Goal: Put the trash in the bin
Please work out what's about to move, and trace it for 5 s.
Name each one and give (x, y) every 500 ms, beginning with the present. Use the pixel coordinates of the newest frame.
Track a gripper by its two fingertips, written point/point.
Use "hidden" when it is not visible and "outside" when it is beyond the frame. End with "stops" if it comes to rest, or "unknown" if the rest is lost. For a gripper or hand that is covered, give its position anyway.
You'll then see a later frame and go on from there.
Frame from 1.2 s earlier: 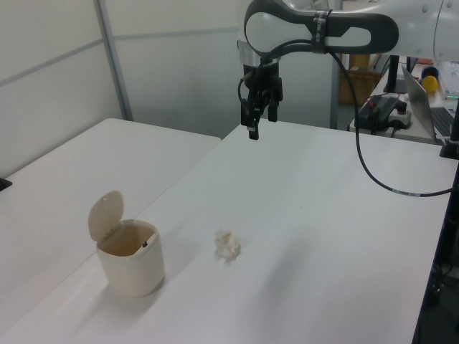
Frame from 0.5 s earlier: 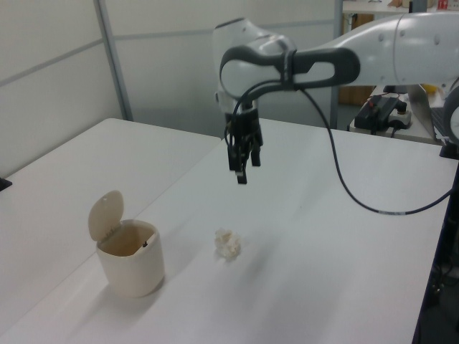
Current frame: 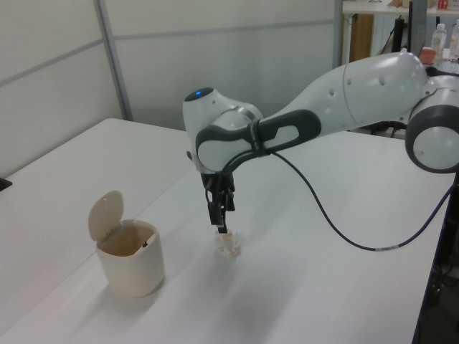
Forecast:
crumpled white paper: (227, 244) (228, 243) (225, 237) (218, 213) (182, 198) (143, 214) (133, 244) (137, 256) stops
gripper: (233, 209)/(225, 230) (229, 221)/(225, 233) (229, 228)/(229, 228) (225, 203)/(225, 204) (198, 184)/(198, 184) (143, 202)/(143, 202) (140, 211)/(134, 218) (182, 176)/(166, 191) (250, 161)/(232, 175) (274, 131)/(255, 149) (273, 128)/(255, 149)

